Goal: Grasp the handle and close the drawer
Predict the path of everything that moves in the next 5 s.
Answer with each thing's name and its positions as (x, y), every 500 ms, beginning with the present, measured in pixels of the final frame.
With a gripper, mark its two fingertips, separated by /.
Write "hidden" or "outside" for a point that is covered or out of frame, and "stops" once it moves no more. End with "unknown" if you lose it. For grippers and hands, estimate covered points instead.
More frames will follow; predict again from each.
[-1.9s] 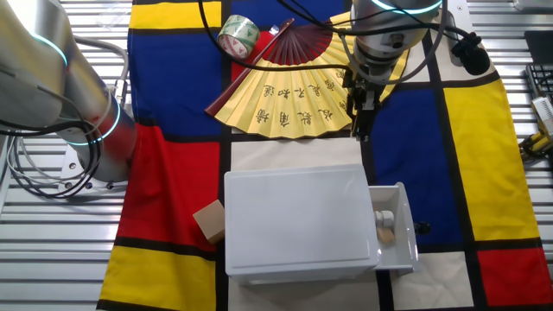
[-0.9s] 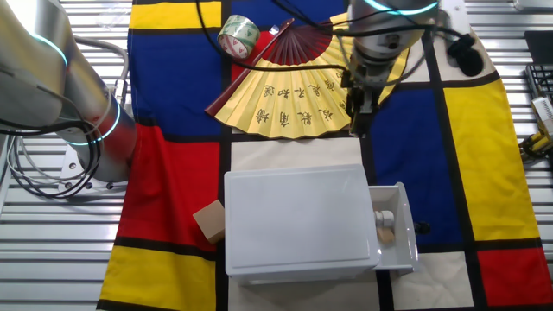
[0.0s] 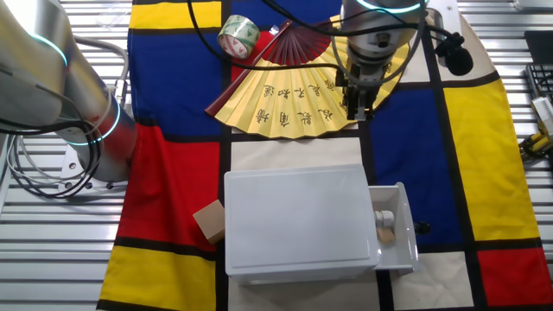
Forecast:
black two-finger gripper: (353, 100)/(356, 119) (353, 100)/(356, 119) (352, 100)/(355, 119) (351, 101)/(354, 120) (371, 109)/(376, 128) (396, 120)/(403, 139) (417, 136)/(425, 154) (431, 159)/(442, 177) (435, 174)/(447, 193) (440, 189)/(452, 209) (439, 200)/(452, 221)

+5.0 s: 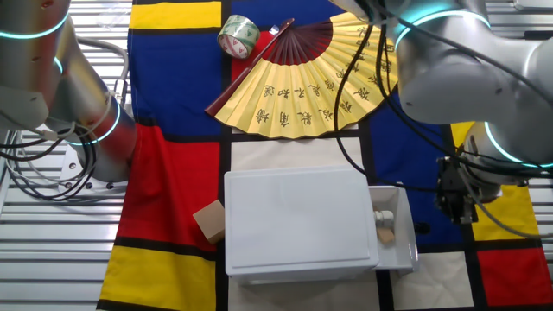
black two-finger gripper: (439, 200)/(452, 221) (439, 212)/(452, 233) (437, 215)/(450, 237) stops

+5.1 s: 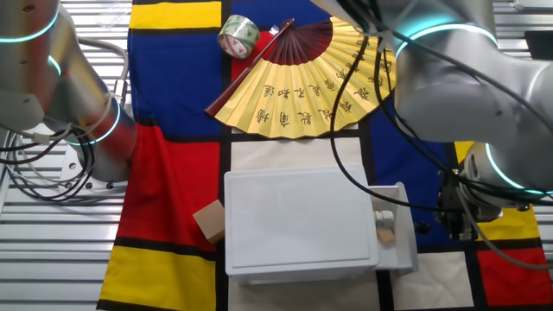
black two-finger gripper: (437, 217)/(449, 238) (440, 219)/(452, 242) (442, 220)/(454, 243) (441, 220)/(454, 243) (441, 219)/(452, 242) (438, 217)/(448, 241) (435, 215)/(442, 242) (432, 216)/(439, 243) (431, 216)/(437, 244) stops

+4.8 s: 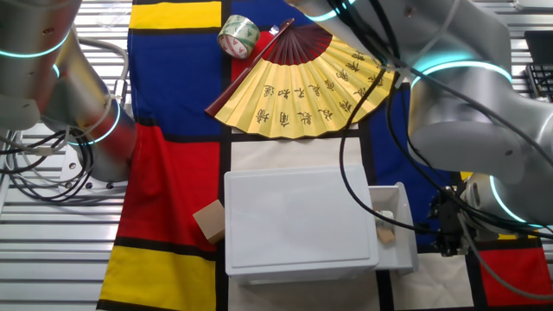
black two-finger gripper: (429, 216)/(434, 245) (429, 215)/(434, 245) (428, 215)/(432, 244) (427, 215)/(431, 243) (422, 220)/(426, 238) (423, 223)/(425, 233) (423, 224)/(425, 232) (423, 224)/(425, 232) (422, 223)/(424, 232) (420, 223)/(422, 232) (417, 223)/(419, 232)

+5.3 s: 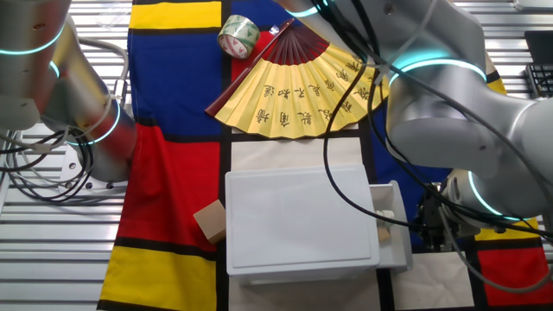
white plastic drawer with black knob: (338, 229) (335, 229) (332, 229) (330, 230) (326, 230) (323, 231) (319, 231) (315, 231) (312, 232) stops
black two-finger gripper: (416, 223)/(417, 232) (412, 223)/(414, 232) (409, 223)/(411, 232) (406, 224)/(408, 232) (403, 224)/(405, 233) (400, 225)/(402, 233) (396, 225)/(397, 233) (392, 225)/(393, 234) (389, 225)/(390, 234) stops

